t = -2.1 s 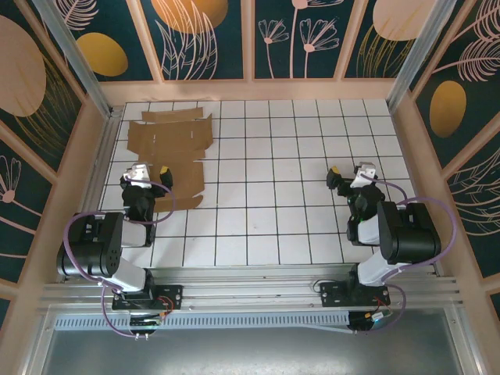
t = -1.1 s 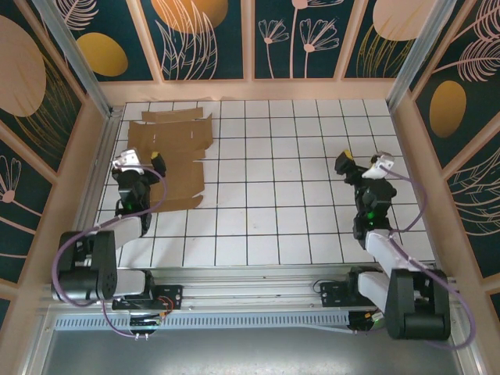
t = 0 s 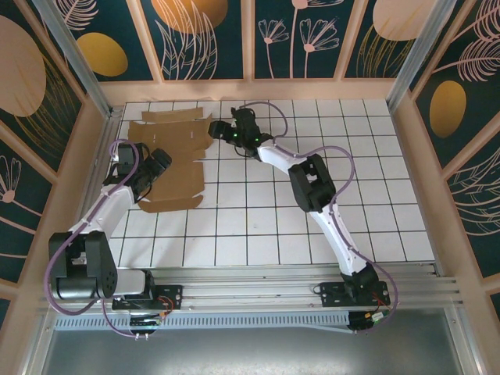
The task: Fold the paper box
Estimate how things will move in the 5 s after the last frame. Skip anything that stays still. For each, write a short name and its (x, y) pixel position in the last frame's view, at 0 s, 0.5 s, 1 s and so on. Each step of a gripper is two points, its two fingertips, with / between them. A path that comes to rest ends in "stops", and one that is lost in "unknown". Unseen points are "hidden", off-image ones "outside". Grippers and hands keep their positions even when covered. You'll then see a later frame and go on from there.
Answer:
brown cardboard box: (169, 159) (169, 159) (195, 161) (222, 163) (248, 165) (253, 165) (257, 165) (255, 164) (255, 165) (251, 166) (248, 167)
robot's left gripper: (148, 175)/(164, 158) (147, 174)/(163, 157) (149, 172)/(166, 156) (176, 125)/(196, 122) (210, 106)/(222, 131) (220, 113)/(226, 130) (227, 129)/(227, 129) (234, 129)/(235, 130) (239, 131)/(240, 131) (239, 130)/(240, 133) (215, 107)/(236, 118)
robot's right gripper: (211, 129)/(226, 133) (208, 132)/(216, 135) (219, 140)/(219, 140) (291, 131)/(291, 131) (288, 139)/(288, 139) (283, 140)/(283, 140) (280, 141)/(286, 136) (296, 128)/(304, 139) (272, 130)/(273, 146) (260, 127)/(260, 132) (264, 129)/(264, 130)

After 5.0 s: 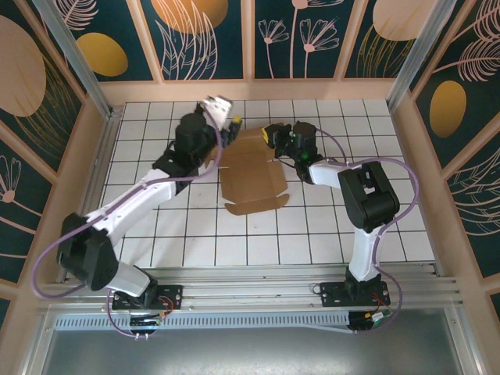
robot's left gripper: (214, 106)/(235, 117) (209, 137)/(226, 129) (229, 137)/(234, 133) (221, 139)/(231, 133) (215, 165)/(223, 160) (215, 163)/(226, 156) (221, 164)/(231, 157) (212, 158)/(226, 150) (204, 162)/(218, 156) (173, 153)/(182, 146) (209, 167)/(217, 162)

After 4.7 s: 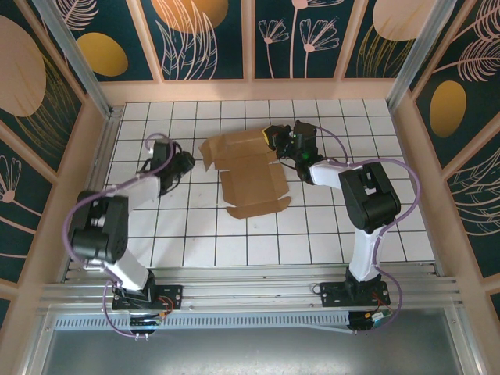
robot's left gripper: (183, 163)/(189, 159) (216, 161)/(224, 157) (207, 161)/(217, 156) (219, 161)/(224, 158) (234, 155)/(238, 152) (230, 161)/(235, 157) (218, 163)/(227, 160) (189, 134)/(202, 134) (195, 143)/(208, 145) (210, 151)/(211, 151) (216, 152)/(217, 152)

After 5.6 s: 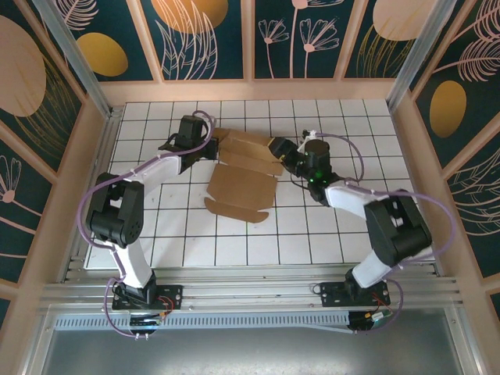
robot's left gripper: (213, 143)/(213, 143) (217, 142)/(217, 142) (221, 140)/(222, 140) (225, 141)/(225, 141) (231, 139)/(231, 139) (236, 135)/(237, 135) (239, 149)/(241, 149) (225, 156)/(237, 158) (200, 136)/(214, 141) (224, 141)/(232, 149) (240, 146)/(244, 151)
robot's right gripper: (270, 143)/(278, 151) (258, 135)/(280, 125) (251, 144)/(262, 135) (255, 144)/(262, 139) (258, 146)/(265, 141) (261, 143)/(269, 139) (262, 145)/(270, 140) (259, 148)/(267, 141) stops

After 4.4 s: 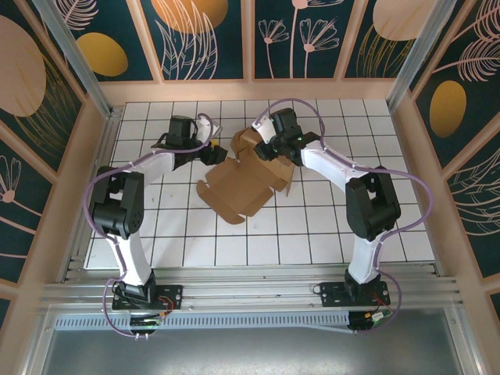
brown cardboard box: (248, 174) (249, 174) (250, 173) (251, 172) (252, 172) (251, 174) (248, 178) (248, 178) (248, 180) (253, 180) (253, 184)
robot's left gripper: (216, 144)/(226, 152) (239, 146)/(244, 152) (244, 145)/(244, 145) (246, 145)/(247, 145) (244, 143)/(247, 144) (236, 148)/(247, 151) (223, 138)/(236, 140) (232, 115)/(244, 114) (240, 133)/(250, 131) (237, 144)/(245, 139) (232, 142)/(242, 135)
robot's right gripper: (258, 149)/(266, 142) (257, 150)/(265, 143) (258, 149)/(266, 142) (257, 149)/(265, 142) (258, 149)/(266, 142) (256, 151)/(264, 143) (251, 154)/(264, 142) (275, 133)/(296, 129) (286, 176)/(303, 178) (290, 163)/(297, 162) (283, 159)/(301, 153)

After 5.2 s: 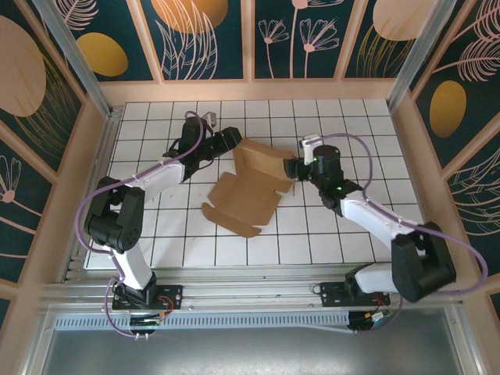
brown cardboard box: (252, 186) (253, 186) (253, 187) (255, 186) (256, 186) (257, 186) (258, 187) (261, 186) (267, 184) stops
robot's left gripper: (229, 141)/(240, 135) (230, 134)/(243, 130) (238, 144)/(250, 142) (240, 145)/(250, 143) (241, 145)/(251, 144) (241, 145)/(251, 143) (242, 145)/(252, 143) (242, 145)/(252, 143) (245, 153)/(255, 149) (235, 136)/(250, 131) (247, 147)/(257, 143)
robot's right gripper: (288, 159)/(311, 153) (296, 139)/(311, 145) (280, 150)/(294, 164) (278, 143)/(291, 158) (280, 147)/(295, 162) (275, 142)/(289, 158) (273, 143)/(290, 156) (274, 155)/(286, 166) (282, 142)/(293, 149) (284, 144)/(295, 150) (280, 152)/(292, 158)

